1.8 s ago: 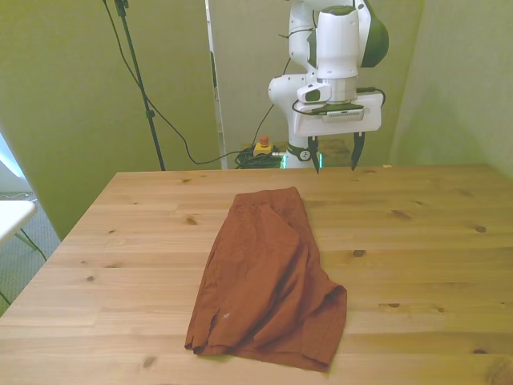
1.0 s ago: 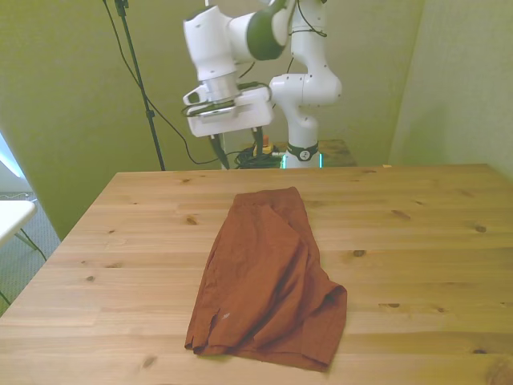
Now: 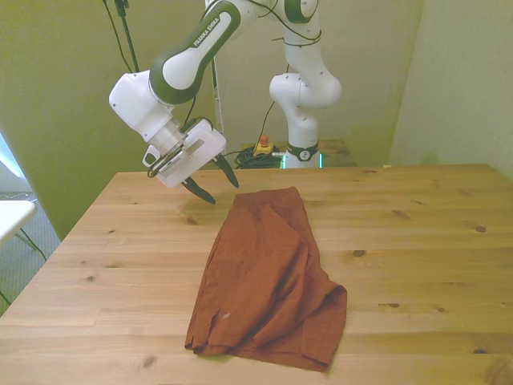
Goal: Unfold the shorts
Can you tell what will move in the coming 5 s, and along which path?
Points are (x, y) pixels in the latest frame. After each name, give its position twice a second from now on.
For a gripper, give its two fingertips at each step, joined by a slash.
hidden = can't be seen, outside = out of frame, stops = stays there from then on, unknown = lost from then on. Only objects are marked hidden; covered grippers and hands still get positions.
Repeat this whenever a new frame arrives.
rust-orange shorts: (267, 284) (267, 284) (267, 284) (267, 284) (268, 283) (271, 281) (275, 278) (277, 277) stops
gripper: (213, 198)/(234, 184) (229, 206)/(251, 191) (232, 206)/(251, 193) (237, 204)/(248, 197) (238, 200)/(240, 199) (257, 184)/(257, 184) (324, 163)/(324, 163) (354, 172)/(354, 172) (339, 179)/(352, 172) (248, 222)/(280, 220) (215, 230)/(243, 243)

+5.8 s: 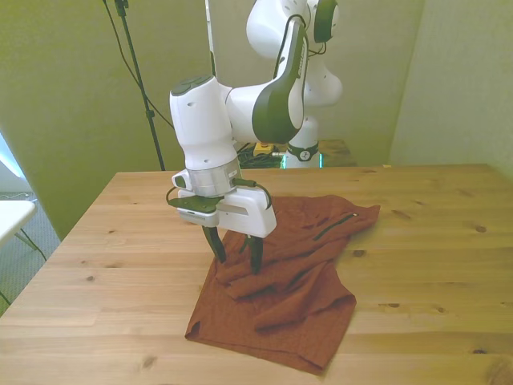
rust-orange shorts: (281, 280) (281, 280) (281, 280) (281, 280) (282, 280) (287, 280) (308, 281) (330, 284) stops
gripper: (225, 256)/(255, 267) (228, 264)/(253, 273) (234, 266)/(246, 270) (240, 268)/(241, 268) (280, 251)/(280, 251) (345, 237)/(345, 237) (420, 255)/(420, 255) (477, 266)/(477, 266) (438, 280)/(461, 274) (347, 211)/(390, 205) (342, 159)/(387, 149)

